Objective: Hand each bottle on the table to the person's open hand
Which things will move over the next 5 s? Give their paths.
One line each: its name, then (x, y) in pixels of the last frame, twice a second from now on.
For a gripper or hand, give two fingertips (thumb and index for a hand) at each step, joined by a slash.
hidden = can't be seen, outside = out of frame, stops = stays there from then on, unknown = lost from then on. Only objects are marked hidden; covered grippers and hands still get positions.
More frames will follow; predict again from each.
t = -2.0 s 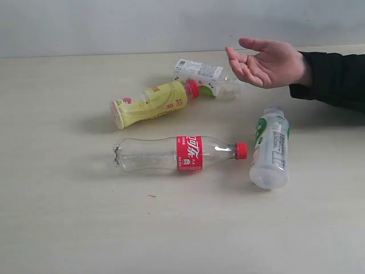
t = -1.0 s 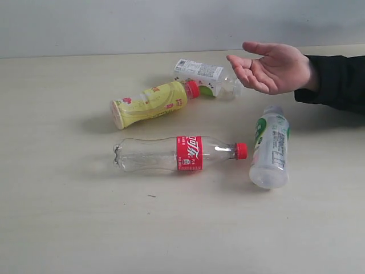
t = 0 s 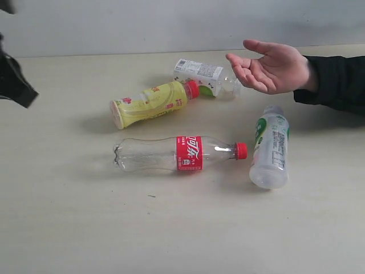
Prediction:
clear cola bottle with red label: (179, 154) (179, 154) (179, 154) (179, 154) (178, 149) (171, 145) (189, 129) (248, 92) (277, 44) (265, 39) (250, 50)
person's hand: (244, 43)/(226, 55) (244, 44)/(227, 54) (244, 46)/(228, 55) (244, 45)/(229, 55) (243, 45)/(229, 54) (243, 45)/(229, 55) (242, 47)/(228, 56) (240, 51)/(227, 59) (239, 52)/(224, 62) (239, 55)/(222, 66) (240, 56)/(221, 68)
robot's left gripper: (46, 94)/(54, 101) (157, 119)/(164, 170) (164, 131)/(169, 180) (165, 136)/(170, 184) (167, 147)/(169, 168) (158, 155)/(159, 177) (148, 140)/(153, 162) (210, 144)/(229, 168) outside (276, 68)/(301, 51) (269, 82)/(292, 67)

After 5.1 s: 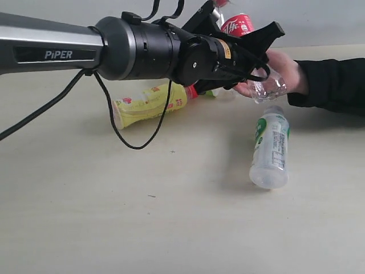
clear cola bottle with red label: (249, 51) (249, 51) (251, 58) (258, 50) hidden hidden hidden hidden hidden hidden hidden
person's hand: (241, 56)/(221, 68) (241, 56)/(221, 68) (245, 55)/(224, 71) (259, 42)/(233, 61) outside outside outside (241, 51)/(222, 66) (240, 47)/(222, 59) (240, 42)/(222, 54) (239, 43)/(221, 53)
robot's left gripper: (267, 82)/(289, 67) (266, 82)/(290, 66) (261, 87)/(298, 60) (251, 86)/(293, 66) (228, 70)/(277, 68) (209, 92)/(253, 104) (222, 114)/(268, 135) (230, 120)/(279, 141) (233, 134)/(279, 155) (255, 140)/(302, 157) (279, 144)/(325, 166)

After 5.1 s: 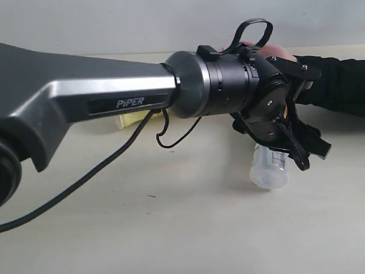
white bottle with green label: (271, 148) (269, 149) (264, 150) (297, 97) (291, 44) (261, 50) (246, 55) (246, 65) (269, 67) (325, 54) hidden
person's hand: (238, 44)/(220, 53) (237, 46)/(219, 53) (237, 47)/(219, 53) (235, 52)/(218, 58) (235, 55)/(218, 61) (236, 56)/(218, 63) (241, 54)/(217, 65) (247, 55)/(217, 70) (268, 46)/(239, 65) (311, 20)/(293, 43) outside
robot's left gripper: (279, 145)/(323, 168) (268, 160)/(308, 183) (262, 165)/(293, 186) (284, 124)/(322, 146) (299, 65)/(346, 58) (264, 76)/(301, 64) (253, 84)/(287, 72) (249, 81)/(301, 61) (233, 83)/(288, 77) (179, 61)/(225, 91) (134, 72)/(173, 104)

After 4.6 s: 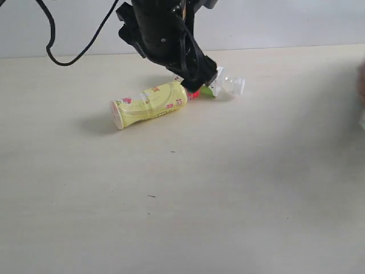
yellow bottle with red cap: (153, 103) (153, 103) (153, 103) (153, 103) (153, 103) (153, 103) (153, 102) (153, 100) (157, 76) (172, 58) (213, 70)
person's hand: outside outside (359, 130)/(350, 146) (316, 115)/(302, 127) (272, 100)/(254, 108) (229, 84)/(206, 90) (228, 86)/(206, 91) (228, 88)/(205, 93) (227, 88)/(204, 94) (227, 87)/(203, 95) (230, 85)/(203, 95)
robot's left gripper: (166, 61)/(208, 96) (127, 77)/(163, 107) (141, 85)/(161, 115) (148, 71)/(164, 106) (149, 87)/(165, 120) (148, 89)/(164, 121) (147, 95)/(163, 127) (150, 100)/(160, 120) (146, 77)/(157, 98) (166, 66)/(186, 73) (233, 91)/(271, 86)

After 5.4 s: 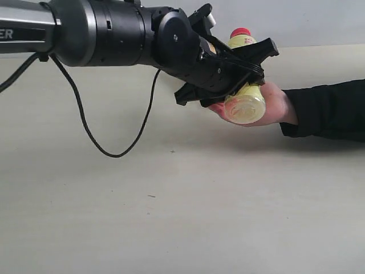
yellow bottle with red cap: (244, 79) (244, 74) (245, 76) (246, 83) (245, 91) (271, 94) (312, 95) hidden hidden hidden hidden
person's hand: (234, 83)/(204, 94) (234, 83)/(204, 93) (237, 82)/(207, 93) (241, 80)/(211, 93) (248, 79)/(213, 93) (261, 76)/(237, 94) (277, 73)/(277, 95) outside (254, 76)/(240, 84) (229, 85)/(209, 85) (229, 88)/(207, 88)
robot's left gripper: (248, 106)/(282, 89) (250, 102)/(283, 84) (251, 111)/(282, 92) (250, 107)/(287, 85) (248, 109)/(288, 89) (246, 93)/(294, 88) (213, 75)/(256, 88) (155, 93)/(191, 115) (141, 110)/(141, 111) (19, 117)/(19, 117) outside

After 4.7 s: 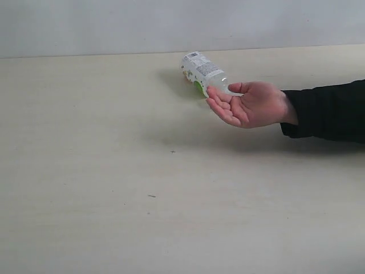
clear bottle with white barcode label: (206, 77) (206, 77) (206, 77) (206, 77) (206, 77) (206, 77) (206, 77) (206, 61) (218, 35) (248, 37) (261, 60)
person's hand: (229, 87)/(208, 88) (229, 88)/(207, 87) (228, 90)/(207, 89) (228, 91)/(206, 90) (227, 91)/(206, 91) (227, 92)/(205, 93) (226, 93)/(205, 94) (226, 94)/(204, 96) (226, 94)/(203, 97) (226, 90)/(202, 91) (226, 86)/(205, 82)
robot's right gripper: outside outside outside (229, 18)/(248, 12) (186, 64)/(214, 49) (189, 74)/(216, 57) (190, 84)/(215, 69) (194, 81)/(212, 71) (199, 25)/(223, 16) (220, 29)/(247, 20) (243, 47)/(275, 39)

